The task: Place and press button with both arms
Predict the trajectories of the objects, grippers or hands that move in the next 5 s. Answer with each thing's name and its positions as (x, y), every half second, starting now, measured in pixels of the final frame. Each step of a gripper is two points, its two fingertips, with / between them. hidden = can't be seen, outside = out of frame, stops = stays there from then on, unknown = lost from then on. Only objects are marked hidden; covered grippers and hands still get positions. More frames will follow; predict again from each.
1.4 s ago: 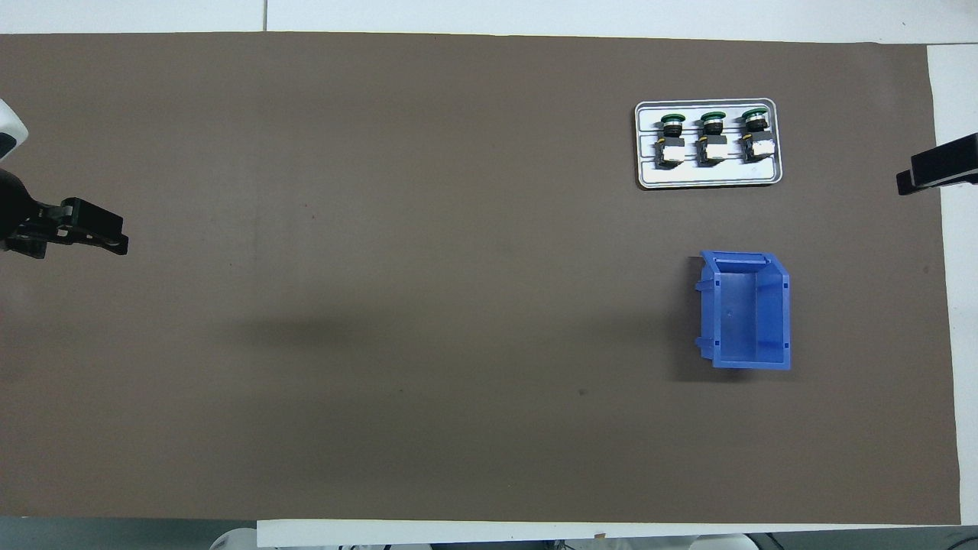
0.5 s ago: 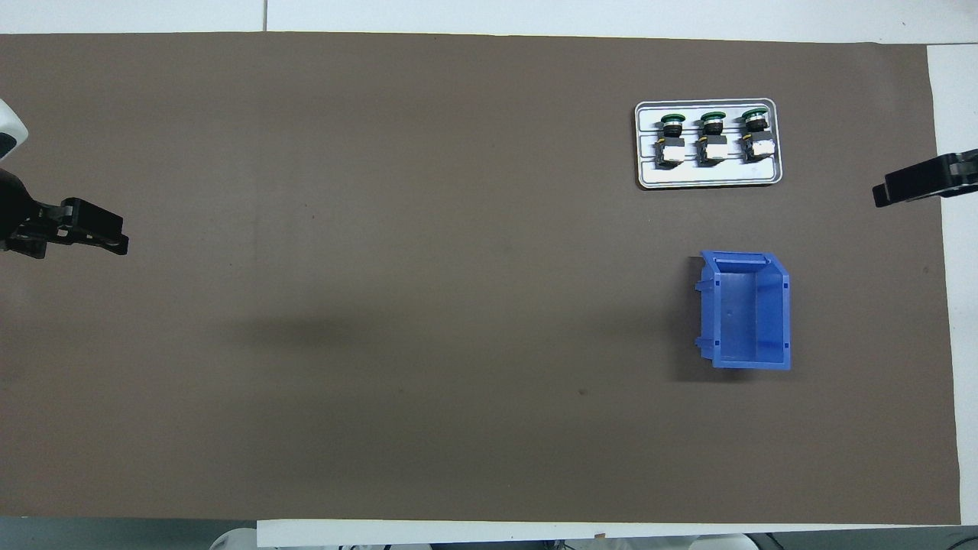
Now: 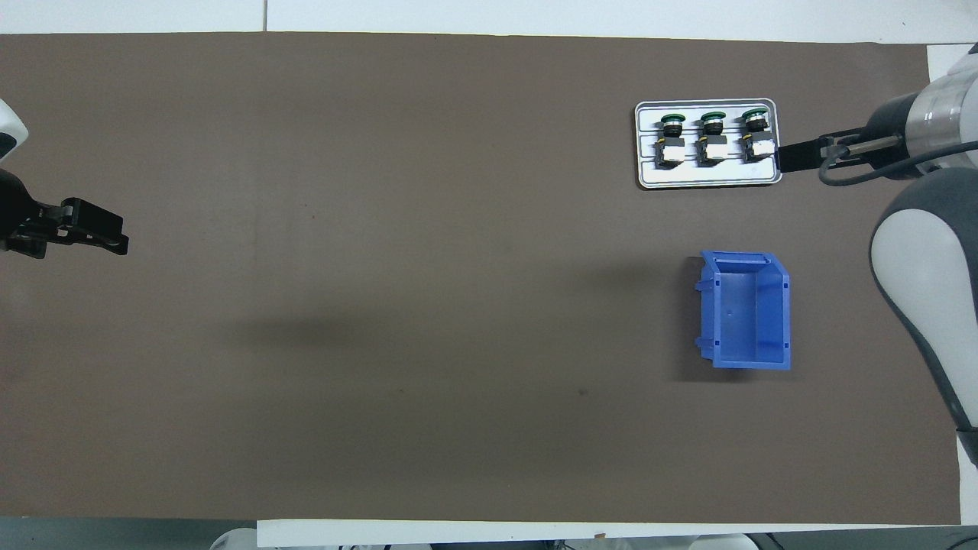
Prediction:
robot's right gripper: (851, 147)/(781, 160) (799, 142)/(739, 151) (781, 145)/(727, 151) (747, 116)/(695, 126) (728, 117)/(679, 123) (687, 121)/(640, 126) (709, 115)/(661, 121) (700, 115)/(654, 121) (687, 119)/(645, 124) (678, 122)/(651, 124) (678, 125)/(655, 127)

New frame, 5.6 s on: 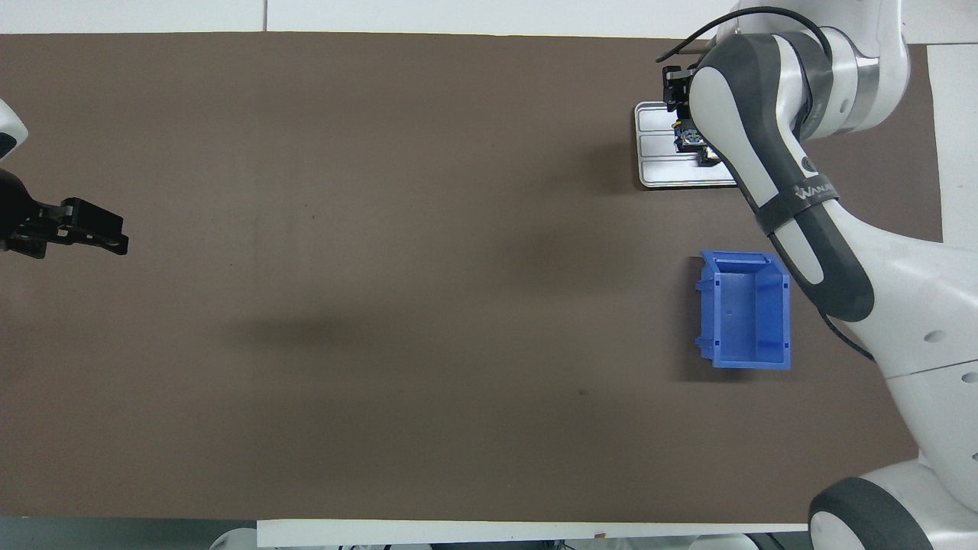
green push button: (691, 127) (611, 142) hidden hidden hidden (465, 292) (473, 297) (485, 287) stops
robot's left gripper: (117, 245)/(39, 249) (117, 245)/(39, 249) (117, 245)/(39, 249) (117, 245)/(39, 249) (117, 245)/(39, 249) (117, 245)/(39, 249) (117, 245)/(39, 249) (117, 245)/(39, 249) (117, 245)/(39, 249) (124, 245)/(46, 249) (169, 223)/(99, 264)
robot's right gripper: (695, 105)/(669, 105) (626, 124)/(599, 117) (599, 147)/(578, 129) (542, 207)/(528, 186) (494, 260)/(484, 235) (488, 297)/(481, 274) (495, 303)/(490, 279) (505, 296)/(501, 272) (508, 308)/(500, 262) (566, 272)/(541, 230) (642, 234)/(597, 201)

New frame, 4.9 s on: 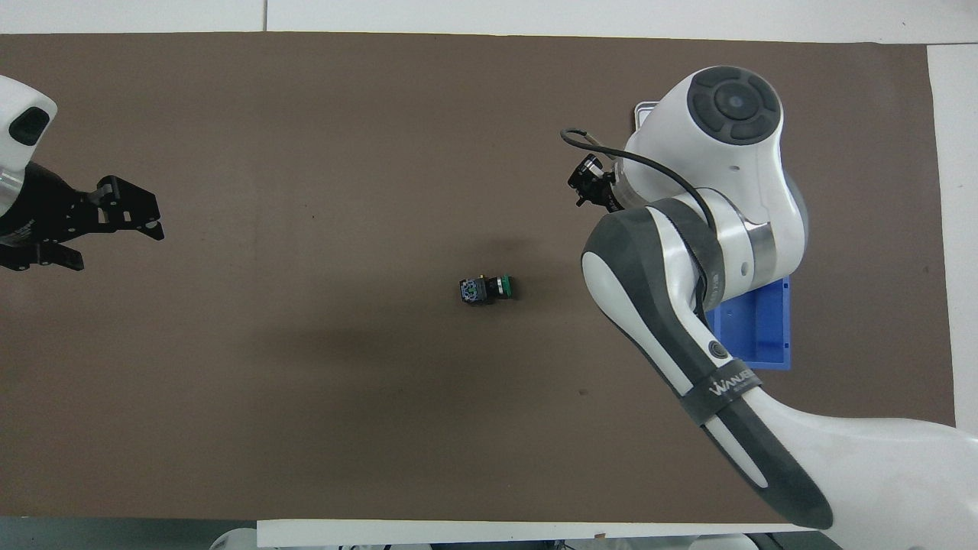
green push button: (486, 289) (486, 289) (486, 289) (486, 289) (486, 289) hidden hidden hidden hidden hidden (497, 224)
robot's left gripper: (152, 231)/(76, 259) (232, 192)/(198, 261) (372, 210)/(373, 272) (455, 229)/(469, 284) (483, 243)/(498, 295) (487, 259)/(501, 309) (493, 267)/(505, 309) (499, 279)/(505, 299) (494, 248)/(501, 269) (488, 216)/(495, 239) (501, 206)/(510, 229)
robot's right gripper: (624, 239)/(583, 203) (746, 212)/(688, 193) (893, 232)/(822, 219) (968, 236)/(880, 229) stops

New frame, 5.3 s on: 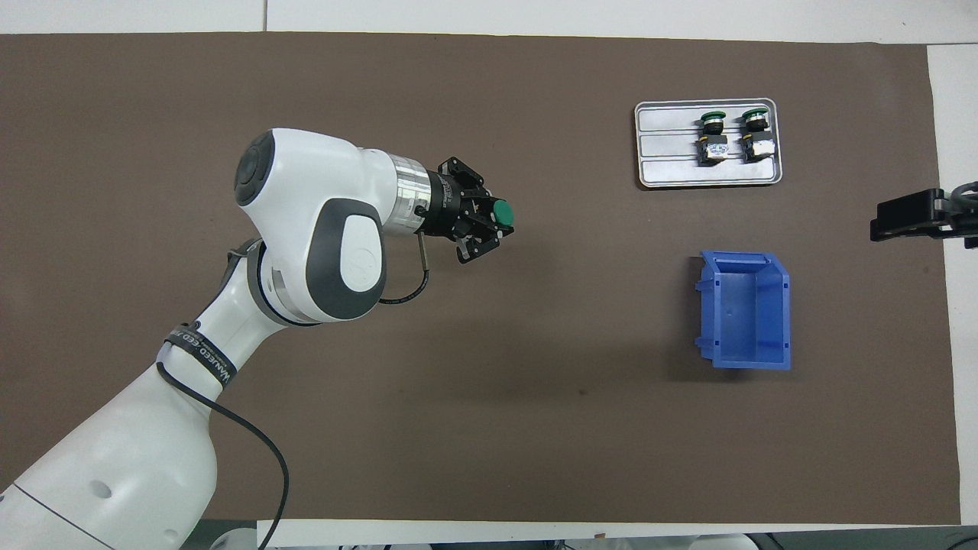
green push button: (495, 217) (494, 228) (492, 231) (486, 236) (479, 229) (485, 226) (487, 226) (486, 228) (483, 225) stops
robot's left gripper: (500, 203)/(506, 226) (497, 217)/(501, 241) (498, 215)/(500, 240) (492, 222)/(493, 246) (485, 213)/(485, 236) (493, 211)/(494, 233) (495, 211)/(495, 233) (492, 213)/(491, 236) (492, 216)/(492, 238) (481, 209)/(480, 248) (474, 205)/(468, 259)

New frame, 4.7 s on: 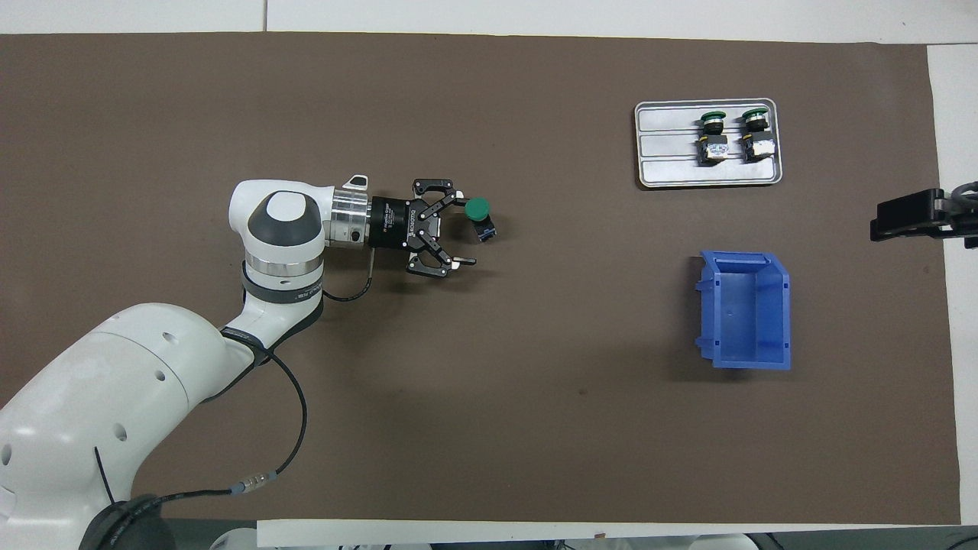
robot's left gripper: (474, 203)/(472, 256) (475, 200)/(469, 256) (462, 190)/(444, 249) (477, 190)/(443, 244) (501, 214)/(453, 258) (473, 208)/(440, 231) (479, 220)/(478, 220) (478, 205)/(477, 206) (484, 219)/(483, 219) stops

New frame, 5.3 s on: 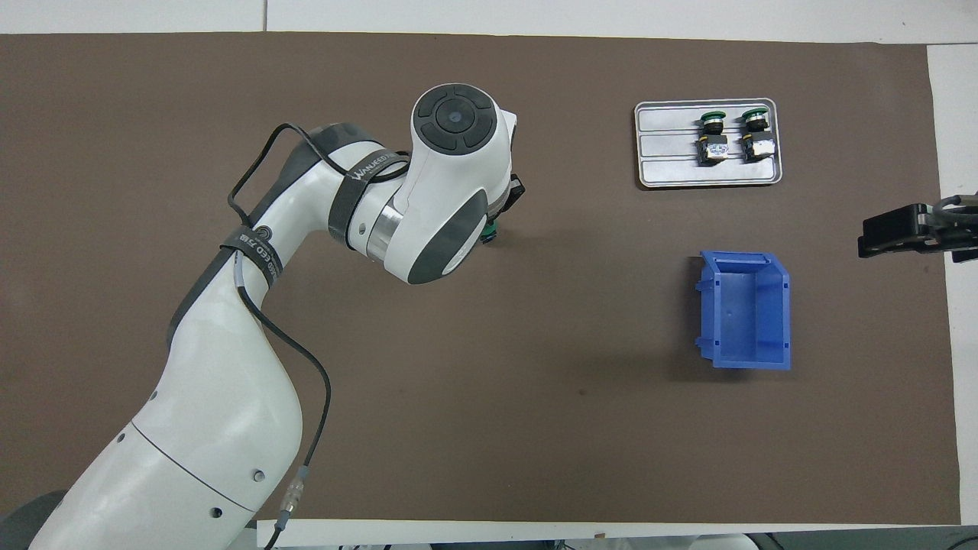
robot's left gripper: (485, 217)/(475, 222) (448, 152)/(413, 183) (315, 154)/(257, 196) (130, 201)/(54, 225) (114, 240)/(34, 249) (116, 241)/(36, 247) (135, 241)/(55, 244) stops
robot's right gripper: (954, 252)/(865, 248) (918, 221)/(833, 222) (810, 182)/(737, 185) (670, 202)/(601, 212) (595, 215)/(534, 227) (557, 214)/(501, 221) (530, 209)/(475, 215) (533, 220)/(479, 227) (516, 219)/(462, 227) (500, 221)/(448, 229) (502, 220)/(466, 225)

